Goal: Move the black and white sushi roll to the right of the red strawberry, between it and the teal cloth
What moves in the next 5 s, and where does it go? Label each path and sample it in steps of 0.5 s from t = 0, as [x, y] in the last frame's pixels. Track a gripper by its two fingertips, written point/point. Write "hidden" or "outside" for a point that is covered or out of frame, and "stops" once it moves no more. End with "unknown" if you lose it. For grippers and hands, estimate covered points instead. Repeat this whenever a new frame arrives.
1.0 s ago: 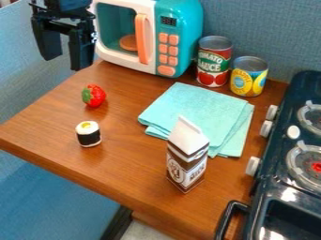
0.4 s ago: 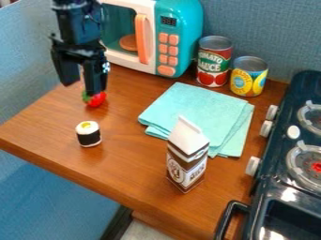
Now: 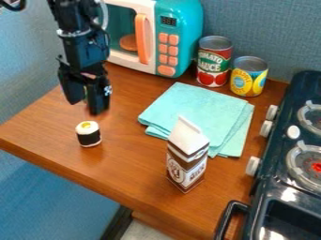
black and white sushi roll: [89, 134] [89, 134] [89, 134] [88, 134] [86, 133] [98, 98] [120, 57] [120, 81] [122, 94] stops
black robot gripper: [77, 101]/[99, 112] [72, 112]/[95, 124] [71, 120]/[94, 133] [75, 125]/[97, 137] [77, 130]/[93, 139] [88, 96]/[104, 105] [111, 57]/[125, 64] [112, 81]/[126, 87] [113, 94]/[127, 100] [113, 94]/[132, 100] [109, 91]/[132, 100]

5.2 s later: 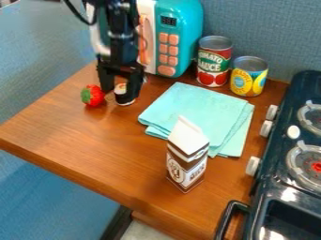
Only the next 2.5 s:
black robot gripper: [107, 90]/[131, 100] [88, 77]/[113, 89] [84, 65]/[111, 76] stops

